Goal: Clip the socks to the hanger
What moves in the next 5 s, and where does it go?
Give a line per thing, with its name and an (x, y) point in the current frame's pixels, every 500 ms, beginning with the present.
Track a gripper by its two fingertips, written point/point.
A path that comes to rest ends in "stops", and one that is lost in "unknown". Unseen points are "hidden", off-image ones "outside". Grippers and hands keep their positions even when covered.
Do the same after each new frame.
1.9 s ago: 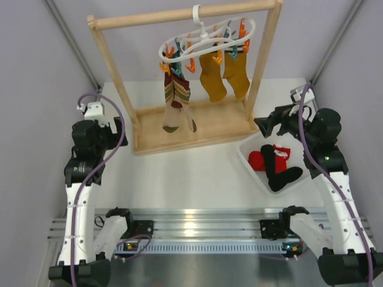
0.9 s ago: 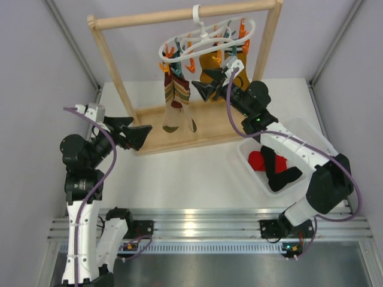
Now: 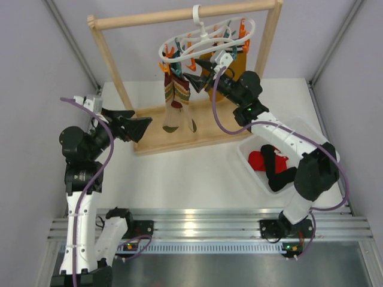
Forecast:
robot's left gripper: (134, 111)/(150, 117) (132, 101)/(146, 102) (140, 79)/(153, 75) (164, 73)/(173, 69) (176, 62)/(185, 57) (179, 62)/(189, 57) (181, 61)/(190, 56) (184, 62)/(193, 56) (183, 60)/(189, 55) stops
robot's right gripper: (184, 73)/(193, 60) (187, 67)/(190, 63) (191, 64)/(195, 61) (196, 61)/(200, 58) (195, 59)/(198, 56) (192, 59)/(196, 56) (191, 59)/(195, 56) (191, 60)/(194, 57) (191, 61)/(194, 58) (192, 73)/(206, 61) (202, 91)/(212, 77)

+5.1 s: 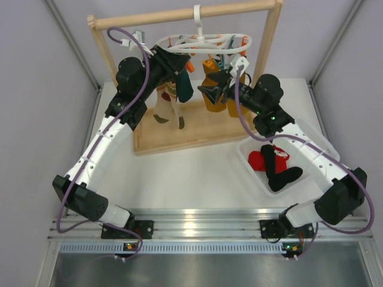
robot's right gripper: (198, 86)/(206, 75) (185, 84)/(191, 76) (189, 71)/(195, 65) (191, 67)/(193, 65) (191, 66)/(193, 64) (189, 69)/(195, 63) (185, 78)/(196, 65) (183, 67)/(191, 56) (188, 88)/(199, 74) (207, 105)/(214, 95) (259, 123)/(273, 112)

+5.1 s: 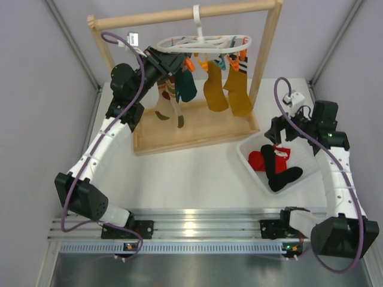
black sock: (270, 161) (270, 161) (270, 161) (270, 151) (263, 136) (232, 114) (216, 93) (208, 90) (201, 88) (199, 85) (198, 85)
robot's right gripper: (265, 134)/(281, 124) (267, 149)/(280, 149) (263, 148)/(274, 149) (264, 151)/(265, 151) (264, 127)/(265, 126) (224, 112)/(224, 111) (209, 89)/(209, 89) (201, 91)/(201, 91) (193, 91)/(193, 90) (191, 86)/(191, 85) (190, 87)/(190, 87)

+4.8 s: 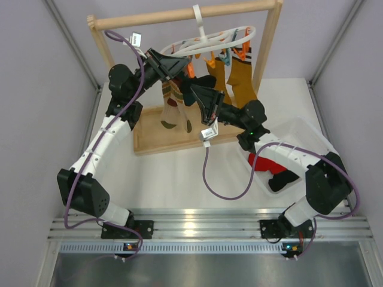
robot's right gripper: (190, 87)/(190, 87) (189, 88)/(190, 87) (188, 85)/(188, 85) (190, 90)/(190, 89) (190, 89)/(190, 89) (190, 89)/(190, 88) (190, 85)/(190, 84) (189, 81)/(189, 80) (186, 81)/(186, 81) stops

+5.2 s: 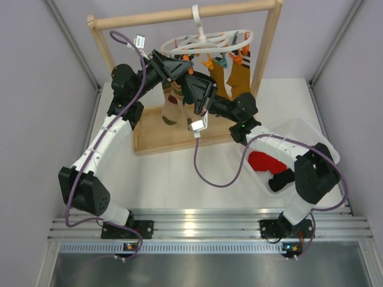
black sock: (199, 81) (195, 75) (191, 76) (189, 74) (188, 74) (186, 74) (187, 73) stops
robot's left gripper: (188, 65)/(191, 62) (189, 67)/(192, 64) (187, 66)/(189, 65) (183, 66)/(188, 65) (183, 65)/(187, 65) (181, 65)/(185, 64) (173, 66)/(179, 67) (179, 67)/(185, 68) (187, 59)/(191, 60) (191, 59)/(192, 60) (193, 59)/(194, 60)
robot's right gripper: (185, 77)/(185, 76) (186, 74)/(186, 73) (193, 94)/(195, 87) (199, 77)/(207, 65) (198, 77)/(206, 69) (199, 72)/(206, 66) (200, 67)/(203, 64) (197, 71)/(200, 68) (195, 72)/(198, 69) (192, 72)/(199, 64) (192, 73)/(198, 65)

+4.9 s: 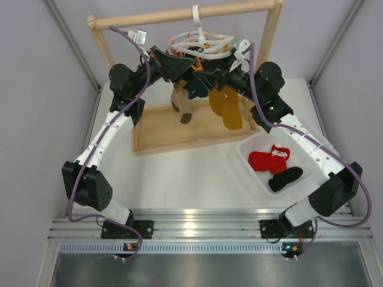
robot's left gripper: (193, 60)/(194, 60) (193, 58)/(194, 59) (185, 59)/(190, 59) (185, 65)/(191, 64) (188, 64)/(193, 63) (190, 62)/(193, 59) (189, 58)/(191, 56) stops
robot's right gripper: (193, 71)/(199, 63) (194, 71)/(197, 68) (194, 70)/(197, 67) (194, 69)/(197, 65) (194, 68)/(197, 64) (192, 68)/(195, 65) (192, 67)/(195, 64) (192, 67)/(195, 64) (186, 84)/(199, 69) (226, 99)/(243, 85) (265, 139)/(273, 132)

